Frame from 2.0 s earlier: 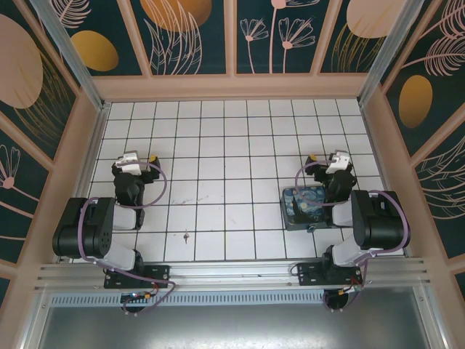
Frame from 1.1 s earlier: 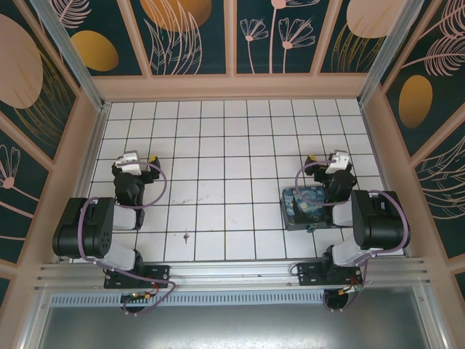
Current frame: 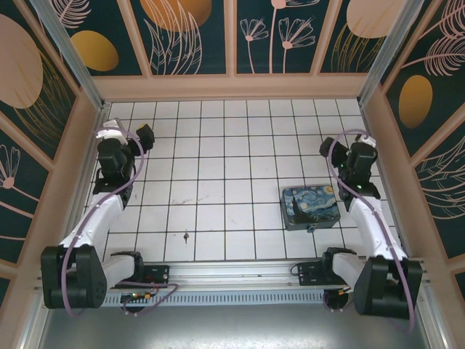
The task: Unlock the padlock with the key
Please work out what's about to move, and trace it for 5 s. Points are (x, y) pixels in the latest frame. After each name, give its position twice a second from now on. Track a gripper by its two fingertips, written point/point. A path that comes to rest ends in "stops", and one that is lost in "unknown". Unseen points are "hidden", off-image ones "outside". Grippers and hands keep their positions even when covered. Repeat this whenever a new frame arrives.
Starry Night tin box: (310, 207) (309, 207) (301, 208) (275, 209) (263, 202) (253, 194) (245, 185) (243, 179) (240, 173) stops
small blue padlock: (311, 229) (311, 229) (305, 229) (280, 230) (266, 223) (255, 214) (245, 206) (243, 199) (240, 193) stops
robot's left gripper: (119, 135)/(143, 126) (176, 148)/(196, 141) (211, 175)/(231, 170) (209, 194)/(227, 188) (225, 206)/(242, 199) (234, 206)/(250, 199) (219, 180)/(237, 172) (216, 172)/(235, 164) (207, 162)/(224, 153) (169, 158)/(184, 143) (145, 156)/(155, 137)
robot's right gripper: (330, 141)/(352, 155) (336, 173)/(352, 193) (309, 182)/(325, 200) (283, 187)/(299, 204) (281, 188)/(295, 202) (274, 190)/(284, 200) (256, 166)/(267, 176) (248, 153)/(264, 168) (253, 145)/(270, 159) (188, 194)/(206, 194) (178, 222)/(193, 220)

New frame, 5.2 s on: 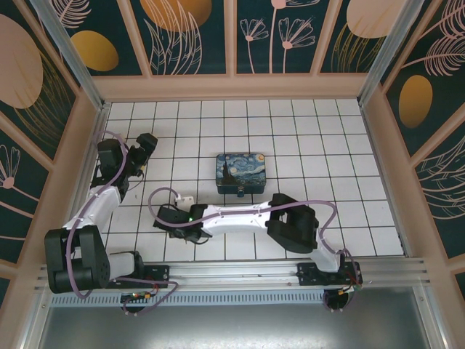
small silver key: hidden hidden hidden hidden hidden hidden hidden (244, 182) (243, 169) (236, 164) (234, 164)
robot's left gripper: (145, 158)/(154, 140) (145, 158)/(154, 139) (146, 157)/(154, 138) (147, 158)/(155, 140) (148, 159)/(155, 141) (151, 159)/(159, 142) (180, 162)/(189, 148) (215, 166)/(220, 157) (228, 165)/(230, 159) (232, 164)/(233, 159) (233, 164)/(234, 160)
robot's right gripper: (177, 226)/(191, 224) (178, 232)/(190, 230) (180, 235)/(190, 233) (181, 236)/(190, 235) (186, 235)/(190, 235) (195, 225)/(195, 225) (225, 192)/(225, 192) (255, 170)/(255, 170) (250, 164)/(250, 164) (242, 161)/(242, 161) (240, 161)/(240, 161)

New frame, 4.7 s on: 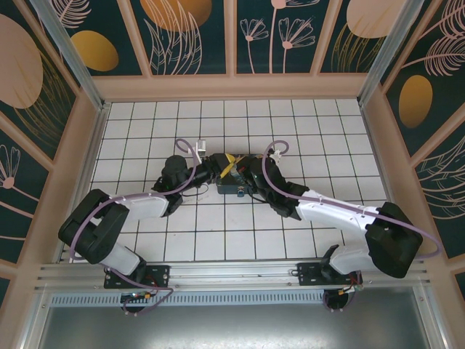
small silver key: (234, 164) (234, 164) (234, 164) (242, 160) (246, 163) (248, 164) (248, 164) (248, 164) (246, 164) (243, 165) (238, 163)
robot's left gripper: (233, 163)/(234, 159) (233, 164)/(234, 161) (234, 162)/(234, 162) (238, 158)/(238, 158) (244, 165)/(244, 165) (245, 163)/(245, 163) (246, 164)/(246, 164) (246, 163)/(246, 163) (244, 156)/(247, 156) (226, 157)/(228, 152) (225, 156)/(226, 151)
robot's right gripper: (241, 161)/(241, 161) (240, 161)/(240, 161) (239, 161)/(239, 161) (261, 146)/(265, 153) (267, 148)/(273, 153) (255, 156)/(258, 157) (251, 159)/(254, 160) (250, 161)/(251, 161) (251, 164)/(251, 164) (247, 163)/(247, 163) (241, 161)/(241, 161)

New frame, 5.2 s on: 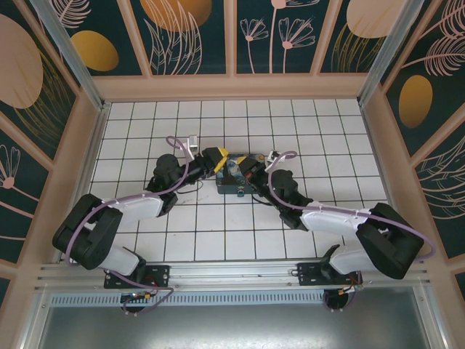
small silver key: (235, 161) (230, 161) (235, 159) (241, 158) (245, 157) (244, 157) (244, 157) (242, 156) (238, 156) (235, 155) hidden
robot's left gripper: (226, 157)/(227, 152) (228, 158)/(229, 155) (229, 153)/(230, 152) (234, 148)/(234, 148) (246, 150)/(246, 150) (246, 151)/(246, 151) (246, 151)/(246, 151) (246, 151)/(246, 151) (243, 150)/(246, 148) (217, 158)/(229, 155) (220, 194)/(236, 195)
robot's right gripper: (240, 159)/(240, 159) (235, 157)/(235, 157) (235, 157)/(235, 157) (240, 155)/(244, 161) (257, 157)/(260, 159) (248, 159)/(250, 160) (244, 159)/(245, 159) (245, 159)/(245, 159) (246, 158)/(246, 158) (257, 162)/(257, 162) (257, 167)/(257, 167)

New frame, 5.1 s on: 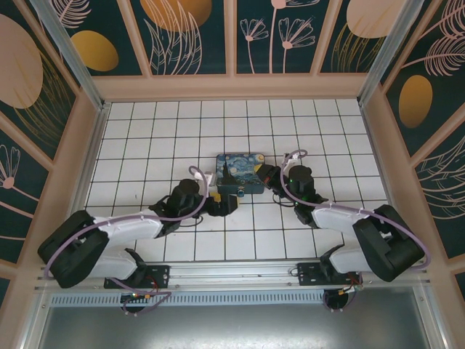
Starry Night tin box: (240, 173) (240, 173) (240, 173) (243, 171) (247, 169) (249, 168) stops
small blue padlock: (240, 193) (240, 193) (240, 193) (242, 192) (244, 190) (246, 188) (246, 187) (247, 186) (246, 187) (246, 187) hidden
robot's left gripper: (221, 196)/(238, 199) (225, 196)/(240, 202) (229, 196)/(243, 203) (233, 194)/(247, 201) (240, 189)/(254, 197) (242, 187)/(257, 195) (247, 189)/(259, 197) (245, 186)/(257, 192) (246, 188)/(257, 193) (246, 187)/(256, 192) (245, 186)/(254, 189)

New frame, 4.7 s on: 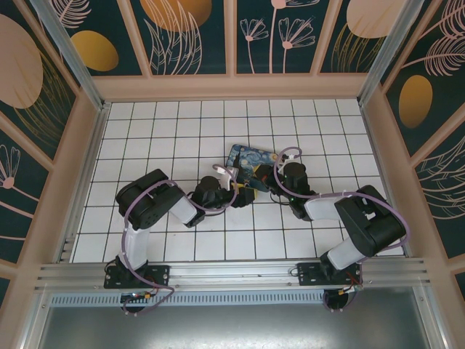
Starry Night tin box: (251, 168) (251, 168) (252, 168) (253, 167) (253, 169) (254, 173) (257, 176) stops
small blue padlock: (246, 186) hidden hidden hidden hidden (250, 192) stops
robot's left gripper: (245, 187)/(256, 191) (247, 186)/(254, 188) (248, 186)/(252, 187) (249, 186)/(250, 186) (246, 184)/(247, 184) (249, 188)/(249, 188) stops
robot's right gripper: (256, 169)/(256, 169) (255, 168)/(255, 168) (255, 168)/(255, 168) (254, 159)/(255, 159) (260, 187)/(260, 187) (262, 202)/(263, 202) (260, 200)/(260, 200) (259, 199)/(259, 199) stops

